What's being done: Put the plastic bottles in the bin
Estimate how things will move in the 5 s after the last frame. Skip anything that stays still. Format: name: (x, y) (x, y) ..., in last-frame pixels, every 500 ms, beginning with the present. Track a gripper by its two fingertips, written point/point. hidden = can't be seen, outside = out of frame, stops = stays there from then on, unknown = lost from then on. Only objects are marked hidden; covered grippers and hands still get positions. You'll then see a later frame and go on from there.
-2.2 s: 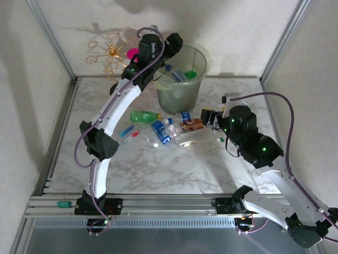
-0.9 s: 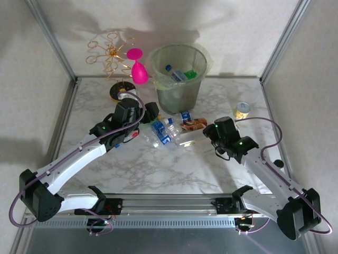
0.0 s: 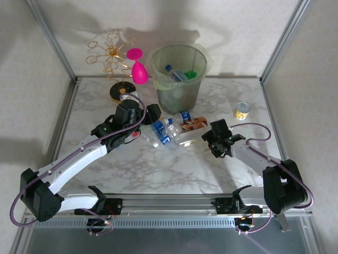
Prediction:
clear bottle with pale label: (207, 146) (207, 145) (206, 146) (205, 147) (198, 152) (197, 153) (201, 134) (199, 90) (190, 63) (182, 68) (173, 72)
robot's left gripper: (145, 111)/(158, 107) (145, 111)/(158, 107) (145, 111)/(158, 107) (145, 111)/(158, 108) (144, 111)/(157, 107) (144, 111)/(157, 107) (144, 110)/(156, 107) (132, 108)/(145, 104) (130, 109)/(143, 105) stops
robot's right gripper: (206, 139)/(213, 149) (207, 137)/(215, 148) (215, 144)/(222, 153) (208, 151)/(217, 157) (201, 148)/(216, 157) (203, 149)/(212, 154) (209, 132)/(218, 138) (201, 68)/(210, 73) (181, 54)/(189, 58) (166, 68)/(178, 74) (168, 60)/(182, 66)

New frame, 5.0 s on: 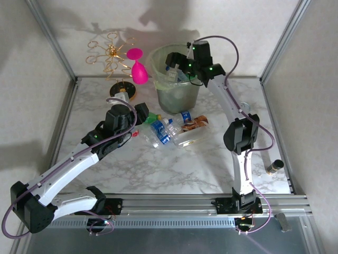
blue-capped bottle with red flower label: (128, 135) (128, 135) (128, 135) (128, 135) (129, 136) (132, 138) (133, 139) (133, 139) (134, 132) (148, 101) (176, 71)
robot's left gripper: (130, 108)/(143, 104) (128, 109)/(143, 105) (121, 112)/(139, 106) (116, 122)/(133, 116) (124, 129)/(140, 123) (125, 135)/(140, 128) (127, 140)/(141, 133) (128, 140)/(137, 136) (126, 135)/(135, 131) (146, 94)/(155, 91) (174, 61)/(183, 57)
robot's right gripper: (168, 60)/(182, 66) (182, 67)/(198, 70) (187, 105)/(203, 105) (189, 115)/(204, 115) (189, 116)/(204, 115) (189, 118)/(203, 117) (189, 119)/(203, 118) (187, 120)/(201, 119) (189, 118)/(203, 118) (197, 113)/(213, 116) (203, 116)/(219, 119)

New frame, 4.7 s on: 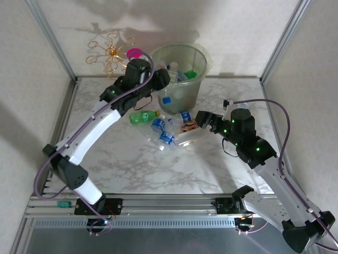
blue-capped bottle with red flower label: (163, 84) (184, 62) (183, 62) (186, 68) (188, 71) stops
robot's left gripper: (158, 78)/(167, 75) (179, 57)/(187, 54) (177, 56)/(185, 52) (176, 63)/(189, 57) (178, 62)/(190, 58) (167, 51)/(180, 46) (138, 86)/(148, 77) (131, 111)/(137, 94) (141, 121)/(144, 103) (139, 126)/(142, 111) (139, 121)/(140, 112)
robot's right gripper: (198, 113)/(214, 117) (204, 120)/(220, 119) (208, 123)/(224, 121) (208, 124)/(225, 122) (208, 124)/(225, 123) (209, 123)/(225, 122) (210, 123)/(226, 122) (210, 122)/(226, 121) stops

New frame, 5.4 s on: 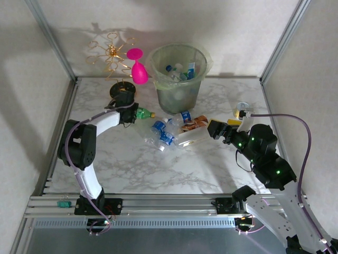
green bottle with yellow cap: (139, 113) (136, 96) (155, 98) (174, 104) (179, 107) (181, 102) (187, 91) (191, 62) (180, 57) (169, 68) (163, 75)
robot's left gripper: (133, 116)/(135, 107) (124, 97)/(127, 88) (146, 89)/(152, 85) (171, 101)/(176, 102) (178, 101)/(180, 103) (179, 101)/(183, 106) (153, 90)/(168, 93) (139, 96)/(158, 97) (133, 98)/(153, 97) (126, 96)/(146, 94) (123, 96)/(144, 93)
robot's right gripper: (210, 120)/(227, 121) (206, 120)/(223, 121) (196, 115)/(212, 115) (184, 113)/(195, 110) (181, 119)/(184, 115) (182, 118)/(184, 115) (188, 101)/(193, 100) (192, 65)/(198, 67) (178, 63)/(183, 66) (166, 59)/(174, 66) (168, 58)/(176, 62)

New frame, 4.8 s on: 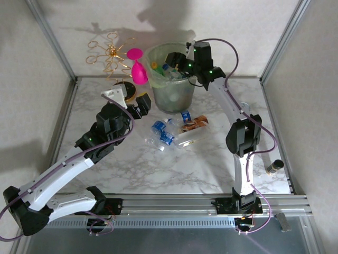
blue-label water bottle: (156, 131) (156, 131) (156, 131) (156, 130) (154, 129) (151, 127) (148, 124) (148, 117) (152, 101) (160, 78) (168, 55)
robot's left gripper: (124, 96)/(144, 93) (125, 96)/(145, 93) (142, 111)/(158, 111) (143, 124)/(160, 124) (144, 129)/(160, 129) (141, 129)/(156, 129) (142, 130)/(153, 130) (143, 120)/(153, 119) (146, 98)/(157, 98) (165, 64)/(176, 63) (163, 60)/(173, 58)
robot's right gripper: (167, 60)/(174, 65) (176, 57)/(184, 60) (192, 90)/(200, 92) (196, 104)/(205, 105) (196, 107)/(205, 107) (195, 107)/(205, 107) (195, 107)/(205, 107) (196, 106)/(207, 108) (199, 105)/(209, 106) (200, 106)/(211, 107) (201, 108)/(212, 110)

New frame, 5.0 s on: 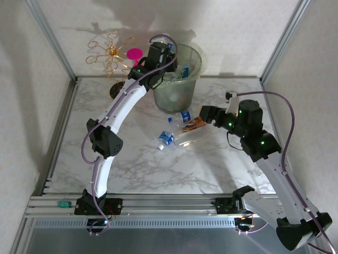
blue-label water bottle: (168, 55) (169, 58) (170, 62) stops
clear square bottle: (192, 137) (192, 137) (192, 137) (192, 137) (192, 137) (192, 137) (192, 137) (192, 137) (192, 137) (201, 146) (206, 146)
robot's left gripper: (163, 60)/(173, 58) (162, 63)/(177, 62) (162, 63)/(175, 61) (160, 59)/(174, 57) (145, 98)/(160, 98) (141, 117)/(157, 117) (137, 114)/(151, 114) stops
robot's right gripper: (201, 108)/(212, 110) (201, 110)/(212, 112) (201, 110)/(213, 112) (202, 109)/(213, 111) (201, 115)/(212, 117) (195, 125)/(205, 135) (188, 133)/(197, 145) (183, 126)/(192, 141) (184, 132)/(193, 145) (196, 143)/(206, 153) (204, 139)/(213, 147)

